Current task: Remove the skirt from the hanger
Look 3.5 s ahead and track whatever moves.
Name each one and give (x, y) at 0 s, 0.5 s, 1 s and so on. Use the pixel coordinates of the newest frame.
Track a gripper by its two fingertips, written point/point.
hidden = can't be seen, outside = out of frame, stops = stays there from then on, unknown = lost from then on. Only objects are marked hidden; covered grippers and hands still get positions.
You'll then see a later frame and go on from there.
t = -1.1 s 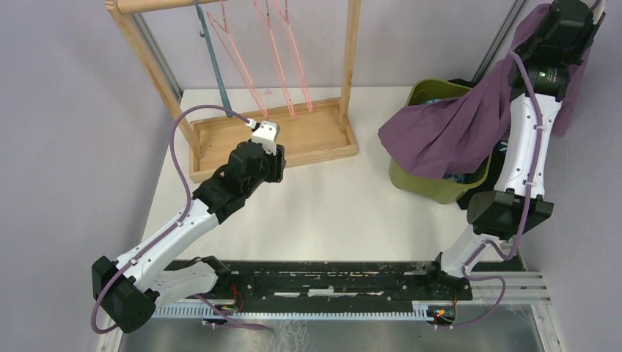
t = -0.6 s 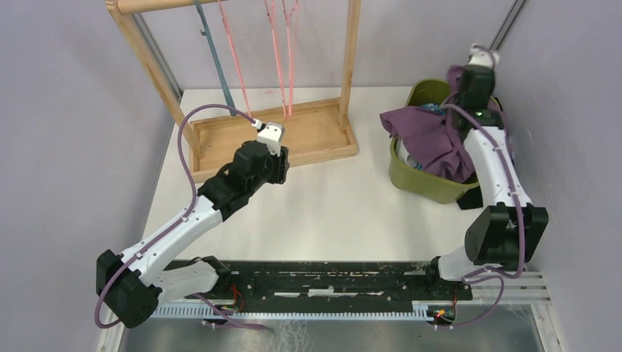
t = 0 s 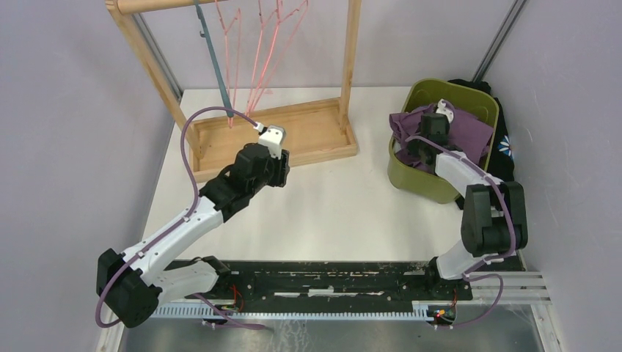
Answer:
blue-grey hanger: (215, 54) (212, 56) (209, 57) (209, 57) (207, 56) stops
robot's left gripper: (276, 164)/(289, 168) (274, 161)/(295, 167) (270, 154)/(295, 160) (259, 148)/(287, 154) (235, 140)/(263, 143) (245, 141)/(271, 146) (248, 143)/(275, 148) (249, 143)/(275, 148)
robot's right gripper: (411, 146)/(411, 146) (407, 133)/(414, 134) (401, 119)/(431, 116) (376, 125)/(403, 117) (367, 132)/(393, 122) (377, 130)/(406, 124) (382, 130)/(410, 125) (382, 128)/(411, 122)

